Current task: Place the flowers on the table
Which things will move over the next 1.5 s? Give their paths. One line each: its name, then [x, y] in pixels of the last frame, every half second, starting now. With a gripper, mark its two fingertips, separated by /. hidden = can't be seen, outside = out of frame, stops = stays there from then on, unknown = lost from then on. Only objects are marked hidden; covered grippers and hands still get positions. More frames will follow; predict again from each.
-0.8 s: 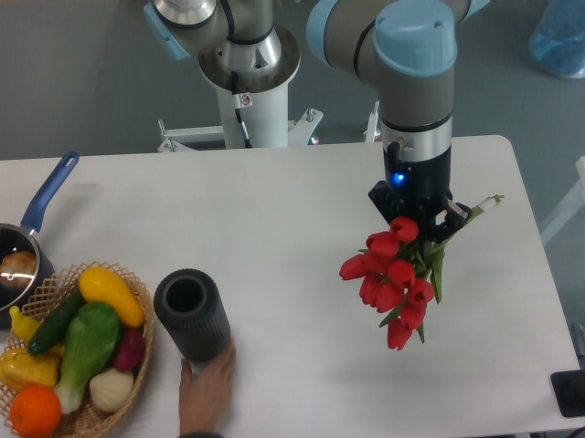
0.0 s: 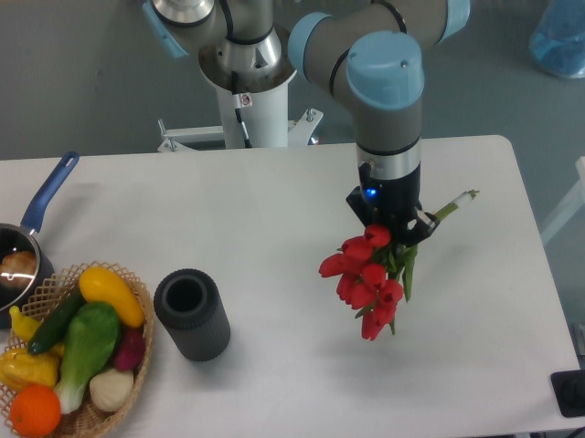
bouquet of red tulips: [384, 262] [347, 302] [314, 310] [314, 312]
gripper: [399, 253]/[390, 248] [375, 274]/[353, 262] [385, 279]/[339, 252] [394, 276]/[345, 252]

